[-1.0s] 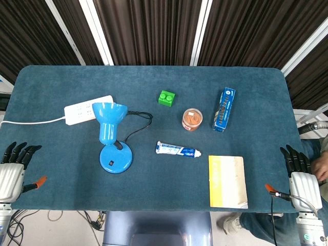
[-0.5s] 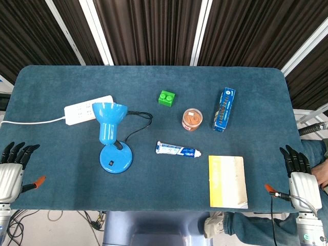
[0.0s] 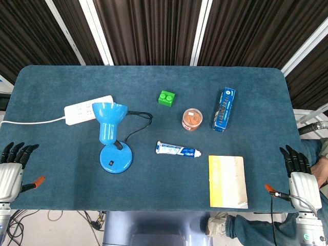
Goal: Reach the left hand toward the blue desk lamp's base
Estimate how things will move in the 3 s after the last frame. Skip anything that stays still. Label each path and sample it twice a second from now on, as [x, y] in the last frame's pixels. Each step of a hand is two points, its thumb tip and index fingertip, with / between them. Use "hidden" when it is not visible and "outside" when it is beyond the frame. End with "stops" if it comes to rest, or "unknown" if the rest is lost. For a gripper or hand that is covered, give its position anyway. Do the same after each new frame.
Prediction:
left robot hand: [44, 177]/[38, 146] [50, 166]/[56, 148] [78, 174]/[89, 157] [93, 176]/[104, 158] [98, 179]/[110, 161] [100, 180]/[112, 162] [101, 180]/[112, 162]
right robot hand: [265, 185]/[280, 148] [266, 185]/[281, 148] [268, 184]/[284, 148] [270, 184]/[286, 148] stops

